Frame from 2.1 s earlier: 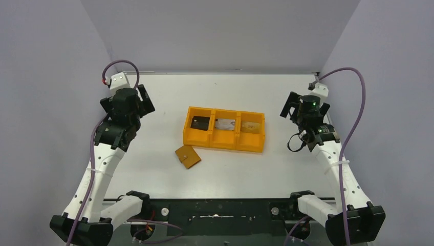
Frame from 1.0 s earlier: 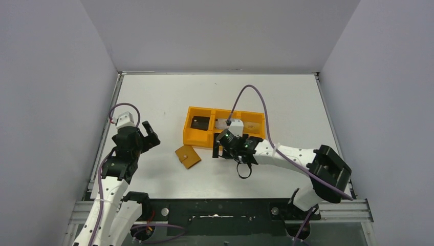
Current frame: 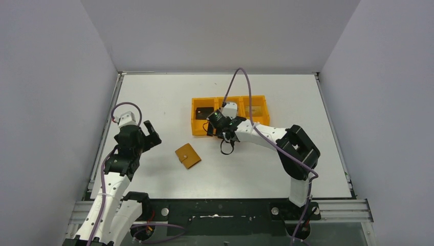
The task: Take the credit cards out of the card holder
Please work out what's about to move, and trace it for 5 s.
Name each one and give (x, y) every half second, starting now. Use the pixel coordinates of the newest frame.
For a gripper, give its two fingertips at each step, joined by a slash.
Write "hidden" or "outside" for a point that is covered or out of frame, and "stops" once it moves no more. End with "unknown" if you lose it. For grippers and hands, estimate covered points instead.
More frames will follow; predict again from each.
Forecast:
tan card holder: (188, 156) (188, 156) (193, 158) (204, 163) (214, 167) (213, 167) (213, 167) (217, 165) (216, 165) (221, 165) (221, 165)
robot's left gripper: (139, 142)/(157, 134) (139, 142)/(156, 135) (140, 142)/(155, 135) (157, 141)/(167, 137) (194, 153)/(205, 154) (208, 149)/(218, 151) (210, 157)/(217, 159) (212, 171)/(218, 172) (202, 159)/(213, 159) (214, 177)/(221, 177) (204, 164)/(214, 164)
robot's right gripper: (212, 132)/(230, 134) (189, 148)/(205, 146) (190, 157)/(194, 156) (208, 162)/(208, 162) (221, 169)/(229, 169) (218, 178)/(225, 179) (218, 168)/(225, 170) (221, 149)/(228, 152) (222, 168)/(229, 170) (222, 152)/(229, 154) (228, 154)/(237, 157)

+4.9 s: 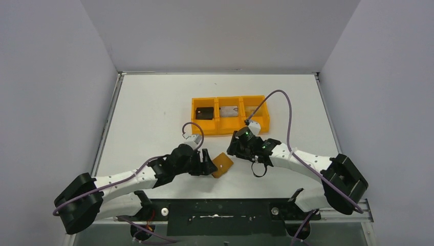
robot's right gripper: (228, 151)/(237, 154) (223, 164)/(231, 167) (218, 155)/(226, 157) (221, 157)/(228, 157) (219, 161)/(223, 161) (222, 161)/(222, 161) (225, 163)/(225, 163) (232, 164)/(236, 165) (228, 166)/(234, 167) (229, 169)/(236, 170) (231, 167)/(234, 167)

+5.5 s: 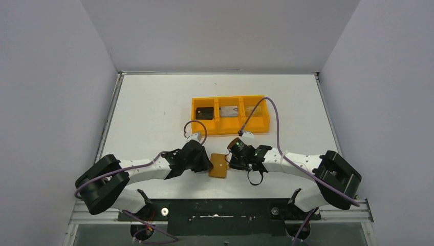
robot's left gripper: (210, 166)/(212, 166) (195, 160)/(205, 158) (186, 158)/(197, 155) (194, 160)/(205, 159) (206, 161)/(216, 161) (205, 165)/(216, 164) (206, 165)/(216, 165) (214, 163)/(220, 163) (224, 167)/(230, 167) stops
robot's right gripper: (231, 164)/(231, 164) (229, 159)/(229, 159) (215, 155)/(215, 155) (233, 160)/(233, 160) (238, 166)/(238, 166) (237, 167)/(238, 167) (236, 167)/(236, 167) (236, 166)/(236, 166) (235, 165)/(237, 165) (238, 159)/(240, 160) (227, 153)/(227, 153)

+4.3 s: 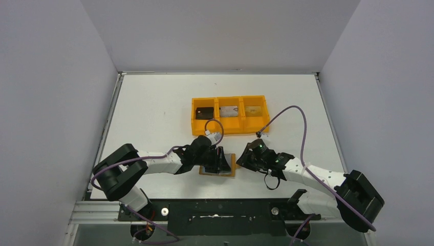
robot's left gripper: (226, 169)/(231, 169) (226, 170)/(229, 170) (223, 169)/(226, 169) (212, 159)/(218, 159) (210, 162)/(215, 162) (210, 163)/(215, 162) (207, 163)/(213, 163) stops
robot's right gripper: (237, 163)/(241, 164) (231, 152)/(232, 152) (228, 158)/(229, 158) (230, 162)/(231, 162) (221, 162)/(223, 162) (216, 162)/(218, 163) (215, 162)/(217, 163) (215, 162)/(217, 163) (218, 163)/(218, 163) (221, 164)/(222, 164) (224, 165)/(224, 165)

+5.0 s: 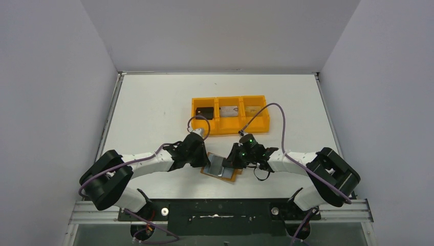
black credit card: (216, 166) (219, 164) (220, 163) (221, 163) (221, 163) (224, 163) stops
robot's left gripper: (210, 164)/(210, 164) (207, 165)/(210, 165) (214, 160)/(218, 160) (215, 164)/(217, 164) (215, 165)/(216, 165) (214, 165)/(215, 164) (214, 165)/(215, 164) (214, 165)/(214, 165) (213, 163)/(216, 163) (220, 165)/(221, 165) (220, 165)/(220, 165)

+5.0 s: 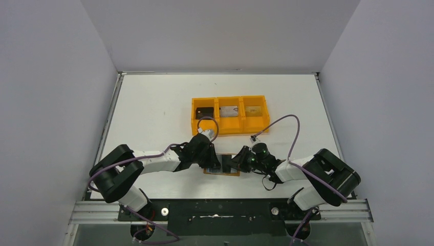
black credit card: (227, 163) (227, 163) (229, 163) (230, 161) (228, 152) (221, 137) hidden hidden hidden hidden hidden
robot's left gripper: (220, 165)/(220, 165) (220, 165)/(220, 165) (215, 165)/(217, 165) (206, 157)/(212, 157) (186, 152)/(197, 149) (162, 142)/(178, 136) (154, 138)/(171, 134) (150, 138)/(168, 134) stops
robot's right gripper: (227, 164)/(228, 165) (229, 165)/(229, 165) (231, 163)/(232, 163) (232, 161)/(233, 161) (231, 154)/(231, 154) (223, 138)/(223, 138) (212, 116)/(212, 116) (207, 111)/(207, 110) stops

